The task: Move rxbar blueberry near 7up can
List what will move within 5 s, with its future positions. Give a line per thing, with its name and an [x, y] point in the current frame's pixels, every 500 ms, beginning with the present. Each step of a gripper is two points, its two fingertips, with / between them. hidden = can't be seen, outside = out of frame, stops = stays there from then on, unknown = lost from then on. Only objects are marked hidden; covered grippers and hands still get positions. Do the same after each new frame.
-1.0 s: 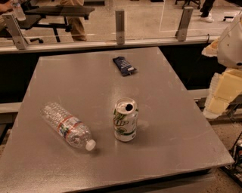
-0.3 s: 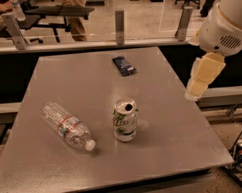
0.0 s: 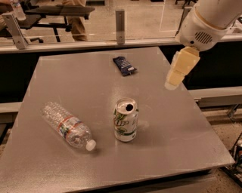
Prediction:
dark blue rxbar snack bar: [124, 66] [124, 66] [124, 66] [124, 66] [124, 66] [124, 66] [124, 66] [123, 67] [121, 67] [123, 68] [127, 73]
robot gripper: [170, 87]/[177, 38] [142, 77]/[157, 37] [126, 71]/[143, 38] [117, 68]/[137, 42] [116, 72]/[138, 50] [114, 75]/[137, 57] [113, 76]/[132, 61] [116, 73]/[128, 64] [119, 71]/[125, 66] [121, 72]/[127, 66] [126, 78]/[132, 70]

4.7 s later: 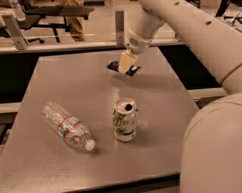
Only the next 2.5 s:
dark blue rxbar snack bar: [124, 68] [128, 75] [132, 82] [136, 95] [140, 107] [143, 115]
white and green 7up can: [126, 120] [126, 120] [126, 120] [126, 120] [126, 124] [126, 128]
robot gripper: [122, 72]/[128, 66] [128, 80]/[133, 73] [135, 88]/[138, 79] [141, 101]/[143, 91] [145, 113]/[146, 103] [148, 121]/[148, 110]

